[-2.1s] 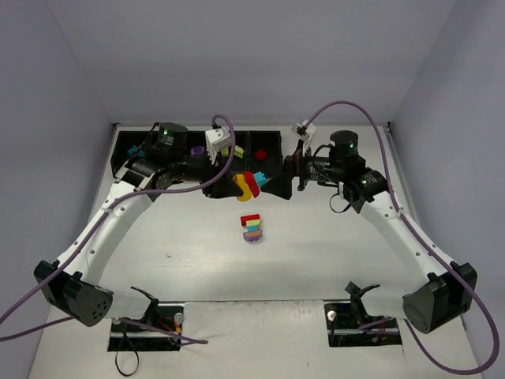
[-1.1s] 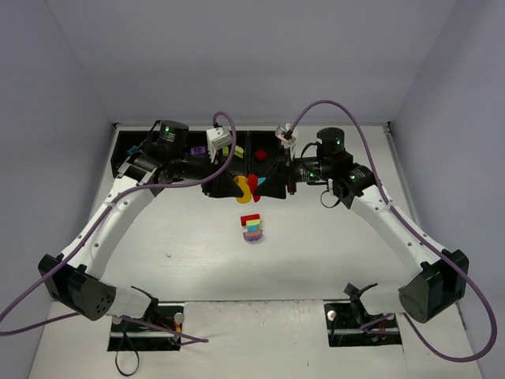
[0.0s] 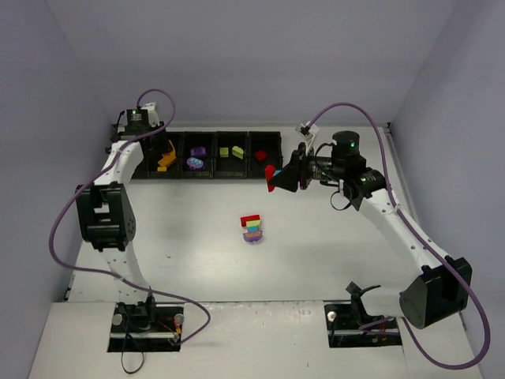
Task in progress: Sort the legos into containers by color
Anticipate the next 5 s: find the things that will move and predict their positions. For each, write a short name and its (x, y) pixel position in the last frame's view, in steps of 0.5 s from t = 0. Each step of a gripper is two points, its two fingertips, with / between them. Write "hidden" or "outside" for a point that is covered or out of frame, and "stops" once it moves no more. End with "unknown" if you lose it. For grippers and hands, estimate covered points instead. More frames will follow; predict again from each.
red curved lego: (270, 178) (269, 178) (261, 181) (258, 187) (257, 188) (256, 190) (255, 190) (254, 190) (252, 178) (258, 163) (270, 157)
small teal square lego: (278, 175) (277, 175) (269, 178) (265, 182) (264, 184) (263, 185) (262, 186) (262, 187) (276, 183) (289, 180) (290, 180)
robot's left gripper: (166, 149)/(171, 149) (162, 147)/(177, 143) (213, 150)/(227, 154) (243, 173)/(249, 184) (252, 180)/(255, 189) (255, 185)/(256, 188) (253, 185)/(254, 187) (251, 185)/(252, 187) (244, 178)/(246, 179) (250, 143)/(253, 144) (252, 142)/(266, 144)
robot's right gripper: (270, 181)/(272, 177) (269, 182)/(272, 179) (261, 185)/(263, 181) (257, 191)/(258, 187) (255, 194)/(256, 190) (255, 194)/(256, 189) (256, 195)/(259, 185) (260, 190)/(261, 187) (285, 179)/(288, 176) (288, 181)/(291, 178) (289, 182)/(292, 179)

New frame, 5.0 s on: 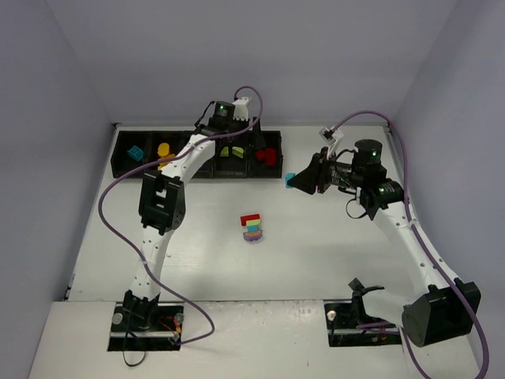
small teal square lego: (290, 180) (289, 178) (270, 174) (257, 179) (251, 188) (253, 212) (274, 275) (277, 292) (279, 303) stops
robot's left gripper: (252, 142)/(265, 143) (244, 141)/(261, 142) (250, 169)/(260, 164) (251, 171)/(259, 166) (255, 179)/(261, 175) (254, 177)/(254, 177) (241, 189)/(250, 187) (240, 221)/(254, 227) (270, 262)/(282, 276) (275, 282)/(292, 299) (271, 296)/(286, 311)
robot's right gripper: (289, 182)/(292, 179) (286, 180)/(289, 177) (268, 179)/(270, 172) (257, 183)/(259, 176) (249, 186)/(250, 178) (249, 190)/(252, 176) (253, 179)/(257, 170) (292, 182)/(309, 181) (326, 178)/(343, 189) (327, 183)/(343, 194) (326, 185)/(342, 197)

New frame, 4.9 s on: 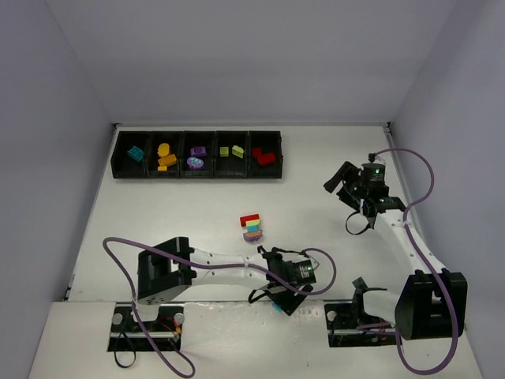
small teal square lego: (279, 305) hidden hidden (151, 152) (138, 163) (135, 166) hidden hidden hidden hidden (135, 166)
red rectangular lego: (250, 220) (250, 220) (250, 220) (250, 220) (250, 220) (250, 220) (250, 220) (250, 220) (250, 220) hidden (242, 234)
robot's left gripper: (272, 295)/(287, 310) (274, 299)/(278, 303) (209, 182)/(215, 182) (142, 146)/(146, 145) (127, 154)/(143, 148) (157, 153)/(177, 148) (172, 189)/(191, 186) (173, 194)/(192, 191) (176, 197)/(195, 194) (188, 200)/(207, 199) (207, 210)/(225, 214)
robot's right gripper: (326, 185)/(342, 196) (325, 186)/(341, 197) (317, 188)/(333, 197) (296, 189)/(313, 195) (292, 193)/(309, 197) (272, 202)/(290, 202) (246, 216)/(264, 213) (244, 226)/(266, 223) (239, 234)/(263, 230) (245, 237)/(261, 233) (250, 247)/(261, 236)

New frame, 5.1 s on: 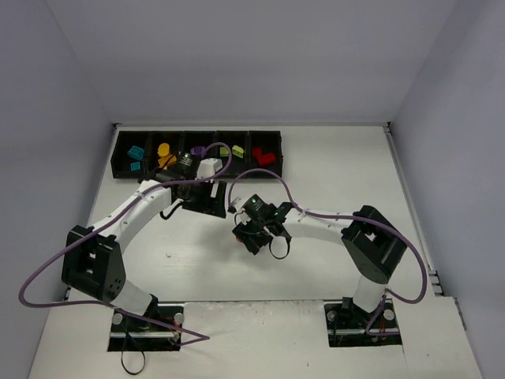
red rectangular lego: (242, 234) (244, 228) (246, 214) (244, 211) (243, 208) (245, 197) (244, 195) (245, 193) (242, 189) (243, 183) (246, 184)
lime green curved lego: hidden hidden (253, 212) (252, 212) (252, 210) (253, 200) (252, 196) (254, 192) (249, 192) (250, 186) (253, 189)
teal, brown and purple lego stack: hidden hidden hidden hidden (260, 216) (260, 206) (259, 203) (261, 199) (256, 198) (257, 191) (261, 194)
robot's left gripper: (207, 212)/(225, 216) (219, 216)/(234, 219) (235, 211)/(247, 212) (242, 211)/(250, 210) (247, 211)/(249, 211) (247, 200)/(250, 200) (247, 198)/(250, 197) (248, 197)/(251, 196) (244, 193)/(247, 195) (245, 181)/(246, 186) (249, 186)/(249, 192)
robot's right gripper: (250, 249)/(260, 237) (249, 239)/(257, 225) (254, 231)/(262, 216) (252, 229)/(260, 213) (252, 227)/(259, 211) (252, 216)/(264, 195) (252, 205)/(264, 185) (248, 207)/(258, 187) (260, 201)/(270, 180) (256, 198)/(261, 176) (253, 199)/(255, 181)

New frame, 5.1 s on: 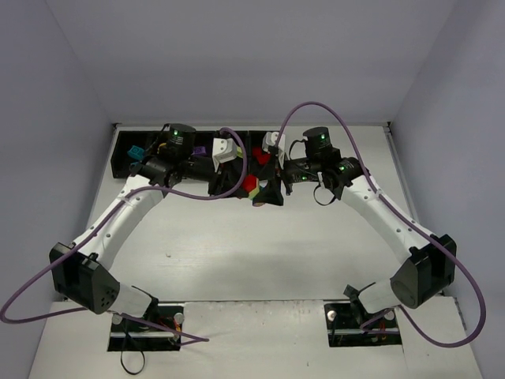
red rectangular lego: (247, 185) (249, 186) (249, 171) (256, 155) (264, 149) (262, 161) stops
lime green curved lego: (254, 189) (256, 189) (267, 194) (275, 195) (277, 192) (273, 191) (266, 185) (260, 186) stops
teal, brown and purple lego stack: (261, 195) (263, 197) (274, 203) (281, 204) (283, 202) (279, 201) (273, 196) (267, 197) stops
robot's left gripper: (250, 187)/(250, 193) (252, 187)/(252, 193) (246, 183)/(246, 188) (257, 146)/(260, 149) (261, 141)/(271, 148) (249, 139)/(256, 149) (249, 175)/(251, 188) (254, 183)/(255, 197) (257, 187)/(257, 198) (259, 192)/(258, 196) (259, 192)/(258, 196)
robot's right gripper: (253, 199)/(255, 181) (252, 196)/(252, 189) (265, 205)/(266, 200) (276, 197)/(280, 193) (276, 196)/(280, 192) (272, 195)/(275, 190) (264, 189)/(265, 184) (255, 195)/(255, 190) stops

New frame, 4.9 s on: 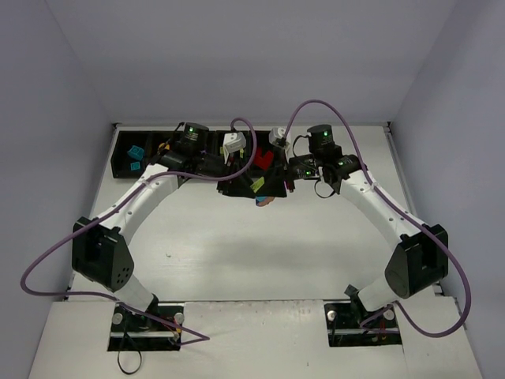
lime green curved lego: (257, 185) (258, 186) (258, 187) (257, 188) (257, 189) (258, 190) (258, 190) (259, 189) (255, 176) (244, 155) (237, 163)
teal, brown and purple lego stack: (264, 197) (264, 197) (264, 197) (264, 199) (264, 200) (264, 201) (264, 201) (265, 201) (270, 204) (276, 207) (276, 207)
robot's left gripper: (259, 192)/(258, 196) (259, 191)/(259, 195) (258, 192)/(258, 196) (257, 193)/(257, 198) (257, 193)/(257, 198) (259, 189)/(259, 196) (262, 189)/(262, 197) (262, 192)/(262, 195) (256, 177)/(256, 181) (241, 155)/(244, 157) (232, 149)/(241, 154)
robot's right gripper: (255, 194)/(255, 188) (256, 201)/(256, 189) (257, 202)/(258, 188) (258, 202)/(259, 191) (258, 203)/(258, 197) (259, 204)/(259, 199) (259, 205)/(259, 199) (260, 204)/(260, 198) (269, 214)/(270, 209) (272, 210)/(275, 206) (271, 208)/(274, 204)

